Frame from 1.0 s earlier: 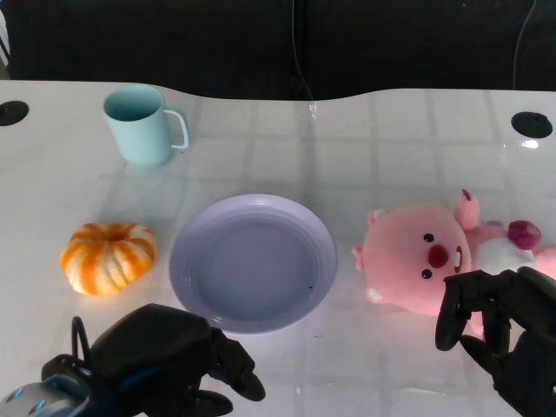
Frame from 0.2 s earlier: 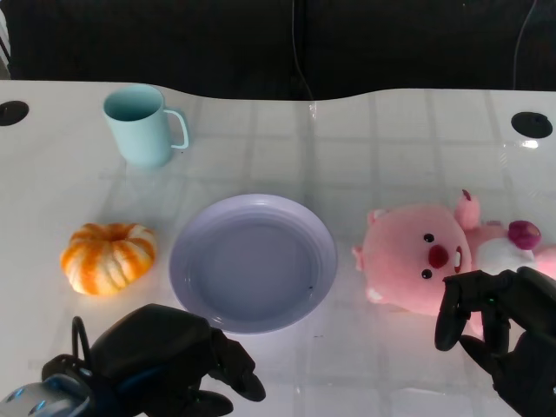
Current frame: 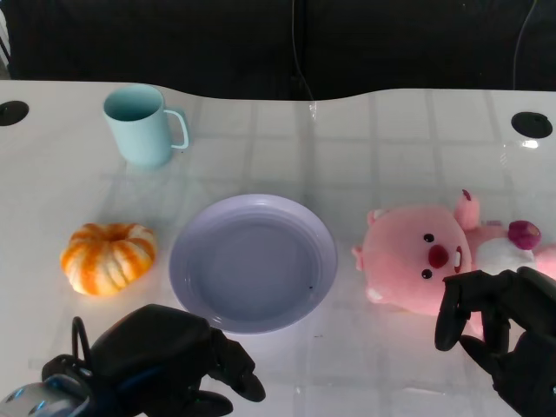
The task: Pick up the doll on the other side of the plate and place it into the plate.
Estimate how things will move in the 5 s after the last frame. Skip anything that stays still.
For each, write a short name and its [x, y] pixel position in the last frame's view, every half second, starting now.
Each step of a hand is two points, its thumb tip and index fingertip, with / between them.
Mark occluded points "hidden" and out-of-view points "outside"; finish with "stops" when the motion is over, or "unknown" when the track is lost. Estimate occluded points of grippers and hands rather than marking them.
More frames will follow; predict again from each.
pink plush doll: [450, 260] [450, 260] [450, 260] [450, 260] [452, 254] [455, 232] [450, 223] [448, 222] [439, 205] [388, 186] [319, 200]
left robot hand: [228, 407]/[260, 397] [228, 407]/[260, 397] [228, 407]/[259, 396] [228, 407]/[259, 396] [229, 408]/[260, 397] [230, 411]/[261, 400] [234, 414]/[266, 403] [236, 415]/[268, 406] [237, 415]/[269, 407] [240, 415]/[272, 409] [248, 415]/[280, 410]
right robot hand: [462, 340]/[443, 346] [455, 323]/[425, 303] [465, 307]/[448, 235] [481, 312]/[471, 215] [486, 303]/[477, 226] [480, 260]/[476, 208] [475, 247]/[468, 201] [471, 250]/[468, 202] [456, 244]/[465, 189] [410, 236]/[417, 169] [351, 247]/[347, 178]

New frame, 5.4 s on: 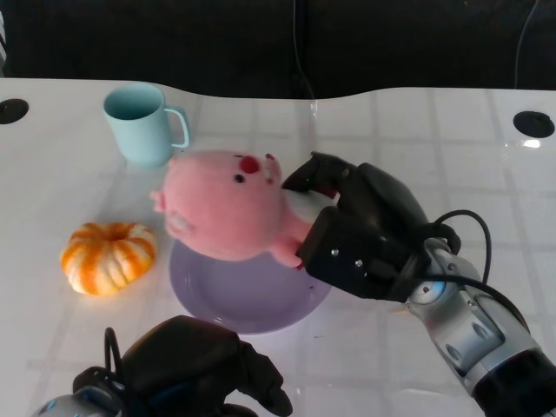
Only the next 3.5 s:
pink plush doll: [259, 212] [252, 219] [245, 226] stops
left robot hand: [255, 415]/[288, 412] [254, 415]/[287, 411] [253, 415]/[286, 411] [248, 415]/[281, 409] [243, 415]/[274, 407] [239, 415]/[270, 407] [234, 413]/[265, 404] [232, 411]/[263, 402]
right robot hand: [300, 256]/[286, 186] [313, 248]/[297, 176] [327, 240]/[309, 165] [384, 269]/[360, 226] [451, 308]/[421, 303] [487, 324]/[465, 336] [480, 323]/[463, 329] [473, 328]/[451, 334]

